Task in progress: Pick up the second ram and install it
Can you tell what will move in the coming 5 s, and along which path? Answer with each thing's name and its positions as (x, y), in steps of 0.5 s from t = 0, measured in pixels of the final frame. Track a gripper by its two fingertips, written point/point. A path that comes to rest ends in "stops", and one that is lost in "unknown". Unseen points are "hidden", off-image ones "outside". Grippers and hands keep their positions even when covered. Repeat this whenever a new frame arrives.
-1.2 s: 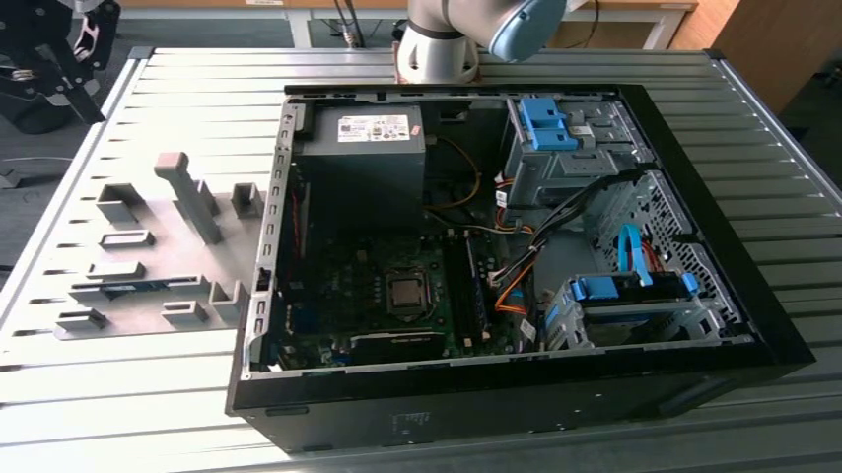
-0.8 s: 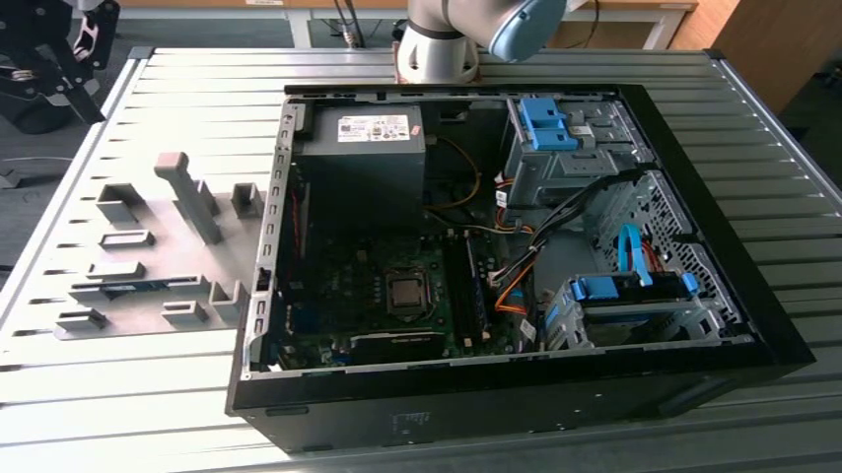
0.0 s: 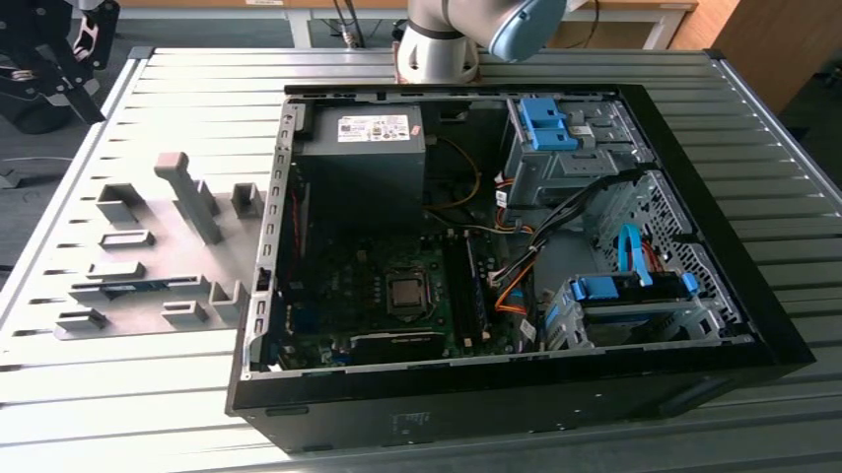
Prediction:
gripper: (98, 125)/(98, 125) (98, 125)/(98, 125) (98, 125)/(98, 125) (98, 125)/(97, 125) (97, 125)/(96, 126) (95, 126)/(94, 126) (86, 127)/(86, 128) (78, 129)/(78, 130) (77, 133)/(76, 133) (74, 137)/(74, 138) (73, 139)/(73, 139)

